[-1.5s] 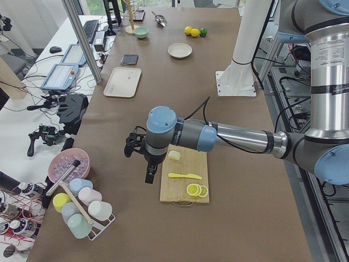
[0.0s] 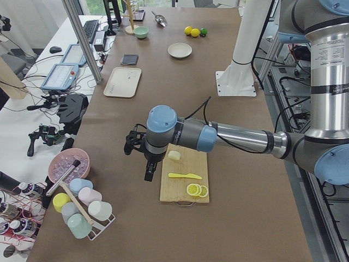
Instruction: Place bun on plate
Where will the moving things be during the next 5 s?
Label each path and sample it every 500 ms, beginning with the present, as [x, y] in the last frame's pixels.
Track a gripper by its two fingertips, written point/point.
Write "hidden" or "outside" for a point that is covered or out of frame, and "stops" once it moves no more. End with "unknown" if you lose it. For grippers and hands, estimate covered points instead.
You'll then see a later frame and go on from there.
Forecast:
cream round plate: [179, 50] [179, 50] [179, 50] [179, 50] [179, 50] [179, 50] [179, 50] [178, 50] [176, 50] [174, 54] [173, 62]
robot's left gripper: [148, 178]/[154, 159] [144, 173]/[151, 154] [146, 169]/[153, 151] [150, 160]/[156, 143] [152, 157]/[157, 140] [151, 157]/[157, 140] [151, 157]/[156, 140] [151, 157]/[157, 141] [151, 157]/[156, 141] [151, 158]/[156, 142] [150, 154]/[156, 138]
robot's right gripper: [176, 2]/outside [173, 2]/outside [168, 10]/[167, 6] [169, 28]/[169, 25] [175, 42]/[175, 38] [178, 46]/[178, 42] [178, 47]/[179, 44] [178, 46]/[178, 45] [176, 44]/[176, 43] [171, 44]/[171, 44] [174, 58]/[174, 58]

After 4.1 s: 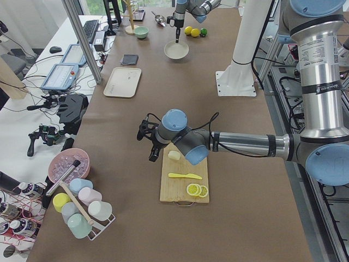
cream round plate: [176, 50] [173, 55] [174, 64] [177, 75] [176, 80] [172, 80] stops
robot's left gripper: [151, 158]/[156, 141] [151, 157]/[156, 141] [151, 151]/[156, 135] [155, 143]/[159, 129] [157, 143]/[162, 130] [158, 144]/[162, 130] [158, 145]/[163, 131] [162, 150]/[167, 136] [169, 158]/[175, 145] [171, 159]/[177, 148] [172, 159]/[177, 150]
robot's right gripper: [175, 43]/[175, 42] [171, 46]/[171, 46] [176, 61]/[176, 61] [179, 70]/[179, 70] [176, 72]/[176, 72] [172, 72]/[172, 72] [171, 74]/[172, 71] [167, 69]/[169, 64] [161, 58]/[164, 55] [158, 54]/[162, 51] [158, 53]/[162, 50]

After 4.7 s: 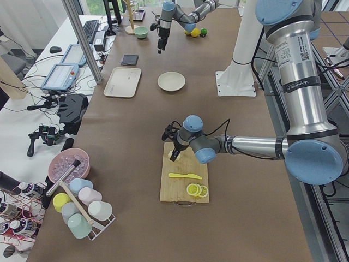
small pale bun: [174, 155] [174, 152] [174, 150] [174, 147] [163, 124] [158, 100] [160, 87] [166, 84] [172, 81] [175, 81] [175, 83]
robot's left gripper: [172, 159]/[177, 148] [172, 159]/[177, 150] [173, 158]/[176, 153] [173, 149]/[175, 146] [163, 127]/[164, 124] [155, 102]/[156, 98] [164, 84]/[165, 80] [174, 81]/[174, 78] [176, 80]/[176, 77] [174, 82]/[175, 79] [174, 84]/[175, 80]
robot's right gripper: [158, 54]/[162, 50] [158, 53]/[162, 50] [158, 53]/[162, 50] [158, 53]/[162, 50] [159, 49]/[162, 46] [162, 37]/[164, 34] [168, 24]/[169, 20] [172, 18]/[172, 14] stops

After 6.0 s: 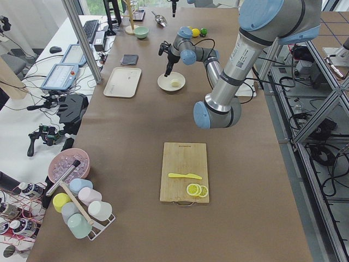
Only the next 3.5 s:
robot's left gripper: [165, 77]/[168, 68] [144, 92]/[149, 84] [132, 119]/[136, 110] [127, 146]/[132, 132] [140, 173]/[143, 154] [148, 179]/[151, 159] [153, 179]/[155, 159] [154, 184]/[155, 164]
robot's right gripper: [173, 17]/[173, 13] [173, 15]/[173, 12] [174, 9]/[174, 5] [173, 3]/outside stops

